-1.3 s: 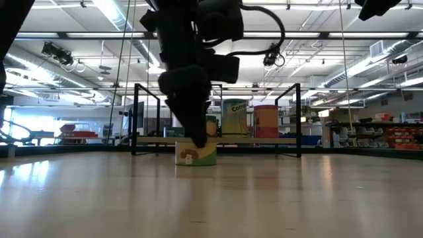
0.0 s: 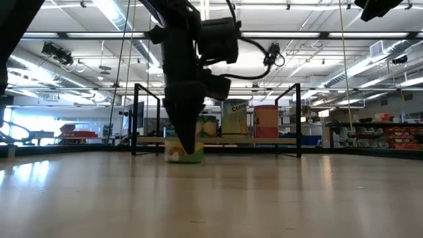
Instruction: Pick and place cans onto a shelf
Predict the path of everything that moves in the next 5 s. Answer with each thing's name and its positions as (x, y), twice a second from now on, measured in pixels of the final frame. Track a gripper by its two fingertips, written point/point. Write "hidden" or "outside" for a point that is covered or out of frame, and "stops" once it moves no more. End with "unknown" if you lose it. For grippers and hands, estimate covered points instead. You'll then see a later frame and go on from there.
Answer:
short yellow-green mushroom can: (184, 151) (179, 142) (174, 133) (170, 126) (169, 126) (169, 126) (170, 126) (170, 129) stops
robot's left gripper: (191, 152)/(193, 153) (169, 89)/(169, 89) (177, 116)/(177, 117) (174, 127)/(171, 128) (174, 127)/(171, 128) (174, 127)/(171, 127) (175, 127)/(171, 128) (173, 123)/(171, 126) (204, 104)/(205, 103) (204, 120)/(204, 120) (202, 118)/(202, 118)
robot's right gripper: (381, 4)/(366, 19) (362, 10)/(353, 24) (326, 25)/(326, 37) (298, 30)/(301, 40) (290, 39)/(295, 48) (289, 39)/(294, 47) (291, 42)/(293, 48) (299, 42)/(297, 49) (297, 45)/(296, 50) (292, 49)/(292, 54) (288, 49)/(289, 54)

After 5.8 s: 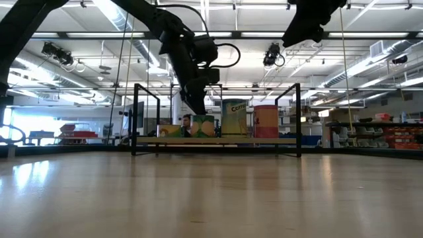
robot's left gripper: (204, 122)/(204, 122) (203, 117)/(204, 117) (233, 61)/(233, 61) (212, 14)/(212, 13) (153, 2)/(153, 1) outside (97, 7)/(96, 5) (105, 28)/(103, 26) (118, 63)/(118, 62) (117, 70)/(118, 69) (117, 70)/(118, 69)
robot's right gripper: (282, 41)/(283, 46) (278, 23)/(278, 30) outside outside outside outside outside outside (338, 52)/(336, 53) stops

